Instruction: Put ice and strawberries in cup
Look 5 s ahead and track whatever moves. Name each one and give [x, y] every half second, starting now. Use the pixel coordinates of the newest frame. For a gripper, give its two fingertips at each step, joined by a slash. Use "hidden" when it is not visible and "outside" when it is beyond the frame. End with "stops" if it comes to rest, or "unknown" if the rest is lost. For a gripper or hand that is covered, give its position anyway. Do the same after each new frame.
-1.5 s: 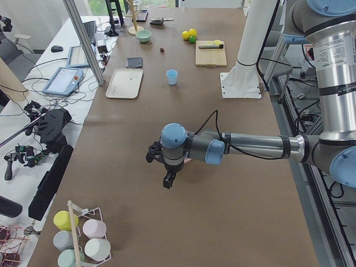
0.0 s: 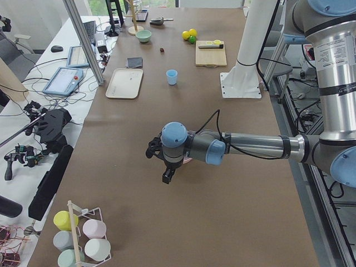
robot's left gripper: [168, 179]/[177, 162] [154, 165]/[164, 149] [154, 163]/[161, 146] [158, 156]/[163, 141] [168, 147]/[174, 134] [173, 151]/[180, 139] [174, 153]/[181, 143] [172, 153]/[181, 143] [171, 155]/[181, 146] stops

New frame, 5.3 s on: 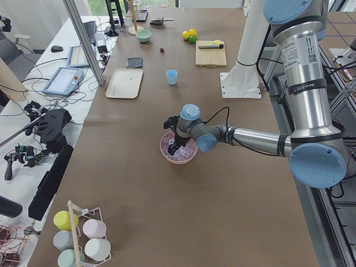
clear ice cube: [174, 154] [174, 154] [174, 154] [174, 154] [174, 154] [173, 153] [169, 149] [160, 143] [156, 125] [158, 95] [165, 80]
robot's left gripper: [172, 155]/[182, 147] [172, 156]/[183, 148] [172, 156]/[183, 149] [173, 156]/[183, 149] [175, 155]/[181, 150] [176, 154]/[182, 149] [172, 151]/[178, 146] [163, 145]/[169, 139] [153, 121]/[157, 114] [155, 92]/[157, 85] [163, 79]/[163, 73]

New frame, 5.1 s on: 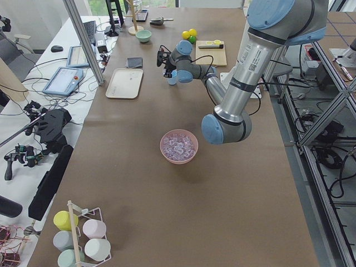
robot's left gripper: [165, 77]/[165, 70] [169, 72]/[168, 66] [169, 70]/[169, 64] [170, 73]/[170, 67] [171, 73]/[171, 67] [173, 74]/[174, 63] [175, 82]/[177, 71] [172, 99]/[177, 89] [166, 121]/[173, 111] [168, 141]/[175, 130] [171, 144]/[179, 135]

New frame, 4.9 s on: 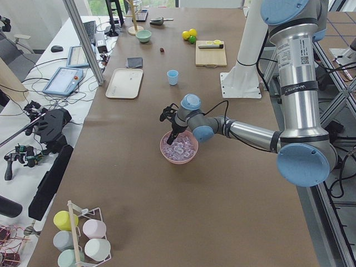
robot's left gripper: [170, 144]/[177, 134] [173, 145]/[178, 138] [171, 144]/[176, 138] [168, 145]/[173, 139] [167, 145]/[172, 138] [169, 143]/[171, 140] [170, 140]/[170, 140] [166, 146]/[172, 139] [166, 150]/[174, 138] [168, 151]/[175, 139] [173, 153]/[179, 139]

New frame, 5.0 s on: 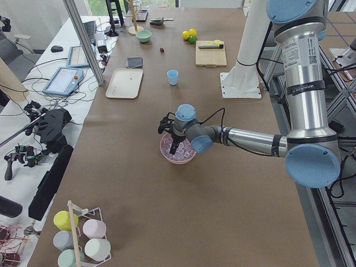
clear ice cube: [175, 152] [175, 152] [175, 152] [175, 152] [174, 151] [174, 148] [170, 140] [165, 121] [168, 101] [171, 81] hidden
robot's left gripper: [173, 153]/[179, 139] [175, 152]/[180, 139] [175, 153]/[180, 140] [175, 150]/[179, 142] [176, 147]/[178, 144] [177, 145]/[178, 142] [173, 139]/[175, 135] [163, 110]/[164, 106] [165, 85]/[165, 81] [169, 73]/[169, 69] [168, 72]/[167, 69]

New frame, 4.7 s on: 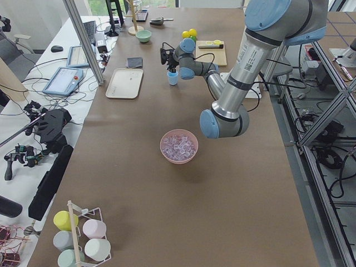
robot's left gripper: [168, 70]/[168, 67] [169, 73]/[169, 70] [171, 72]/[171, 69] [172, 76]/[172, 65] [174, 83]/[176, 72] [164, 106]/[171, 96] [153, 150]/[164, 136] [159, 170]/[169, 154] [162, 173]/[171, 156] [163, 175]/[173, 158] [164, 176]/[173, 159]
robot's right gripper: outside outside outside outside [175, 1]/outside [174, 2]/outside [172, 3]/outside [165, 14]/[166, 9] [160, 36]/[162, 31] [158, 47]/[160, 41] [161, 51]/[162, 46]

